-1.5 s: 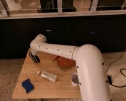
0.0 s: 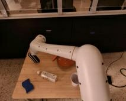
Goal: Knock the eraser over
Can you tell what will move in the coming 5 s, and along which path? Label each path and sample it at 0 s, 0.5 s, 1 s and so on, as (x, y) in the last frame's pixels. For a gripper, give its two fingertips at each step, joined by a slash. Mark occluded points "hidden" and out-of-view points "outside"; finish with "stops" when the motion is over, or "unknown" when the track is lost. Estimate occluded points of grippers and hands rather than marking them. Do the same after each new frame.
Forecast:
robot's right gripper: (32, 55)/(32, 54) (32, 55)/(32, 54) (32, 56)/(31, 53) (34, 60)/(30, 49) stops

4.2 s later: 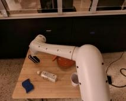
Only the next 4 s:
black whiteboard eraser: (34, 59) (34, 59) (34, 59) (35, 59) (35, 61) (35, 65) stops
robot's right gripper: (34, 60)/(30, 48) (34, 60)/(30, 48) (34, 60)/(30, 48) (34, 60)/(30, 48) (42, 58)/(40, 46) (41, 58)/(39, 47) (35, 57)/(33, 47) (35, 55)/(34, 49) (33, 52)/(33, 51)

